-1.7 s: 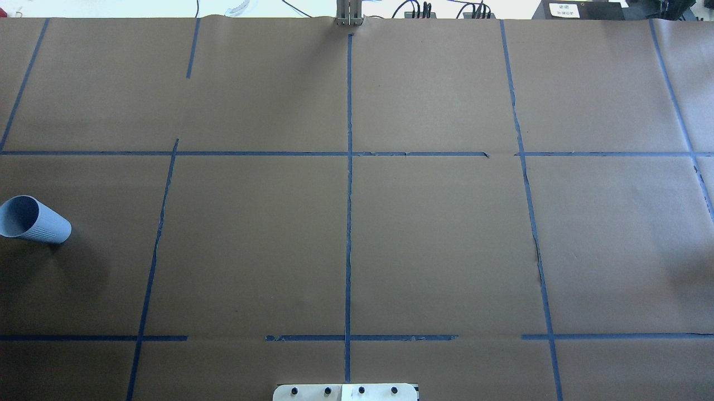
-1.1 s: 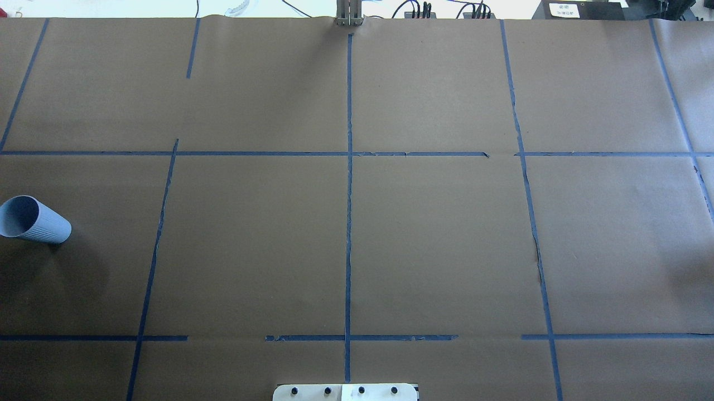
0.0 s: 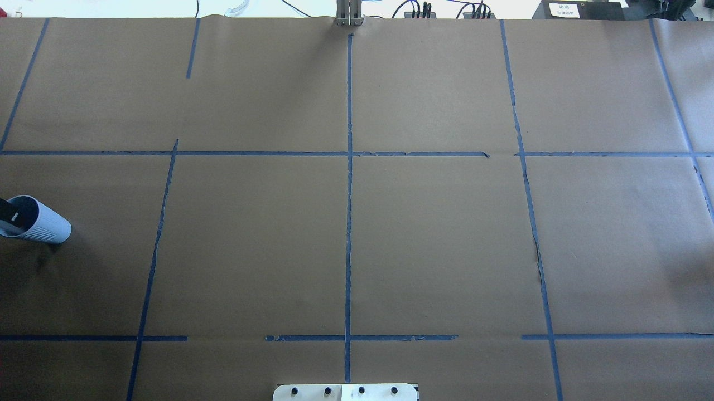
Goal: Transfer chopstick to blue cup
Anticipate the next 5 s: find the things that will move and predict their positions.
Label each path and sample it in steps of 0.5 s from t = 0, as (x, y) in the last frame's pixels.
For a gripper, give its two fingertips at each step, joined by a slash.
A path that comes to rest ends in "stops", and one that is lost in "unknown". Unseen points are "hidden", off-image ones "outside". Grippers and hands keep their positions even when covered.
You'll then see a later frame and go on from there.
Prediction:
blue ribbed cup: (35, 221) (35, 221) (87, 181) (235, 191) (279, 200) (312, 210) (343, 220) stops
robot's left gripper: outside/(29, 225) (13, 222)/(27, 226) (74, 185)/(76, 184) (217, 194)/(219, 193) (313, 214)/(315, 214) (324, 226)/(326, 225) (328, 227)/(330, 227) (330, 233)/(332, 233) (319, 234)/(354, 227) (300, 227)/(345, 218) (284, 223)/(329, 213)

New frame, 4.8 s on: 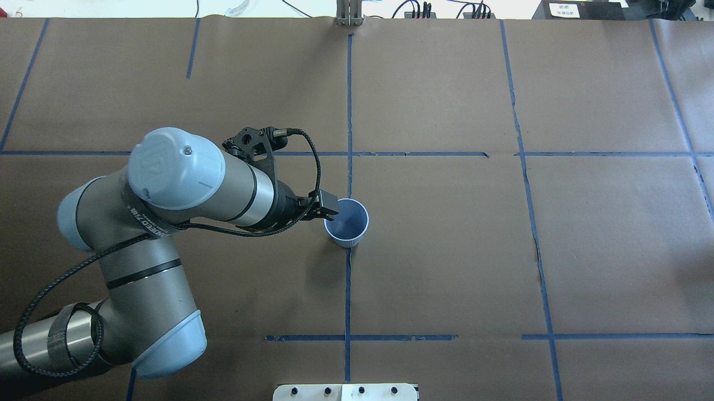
robot's left gripper: (287, 226)/(332, 216) (283, 222)/(328, 212) (283, 223)/(328, 212) (283, 223)/(328, 213) (282, 223)/(327, 213) (282, 223)/(327, 213) (282, 223)/(327, 213) (283, 224)/(328, 213) (283, 223)/(328, 212) (281, 218)/(326, 208) (266, 206)/(311, 195)

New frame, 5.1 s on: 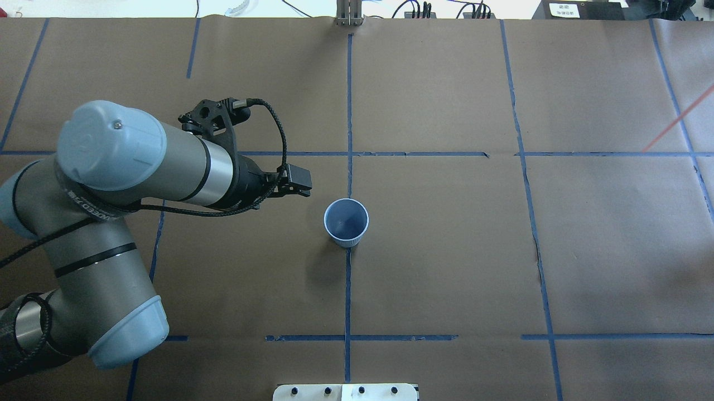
pink chopstick: (694, 105) (548, 103) (396, 136) (367, 166) (359, 196) (355, 208) (355, 198) stops
robot's left gripper: (263, 204)/(309, 192) (245, 181)/(291, 167) (231, 170)/(276, 156) (198, 143)/(243, 129) (153, 107)/(199, 90) (129, 92)/(175, 74) (68, 89)/(116, 82) outside/(13, 97) outside outside outside
robot's right gripper: outside (563, 49)/(566, 51) (417, 93)/(421, 95) (384, 128)/(389, 129) (370, 168)/(375, 169) (354, 187)/(376, 191) (389, 150)/(433, 162) (530, 109)/(573, 117) (696, 114)/outside outside outside

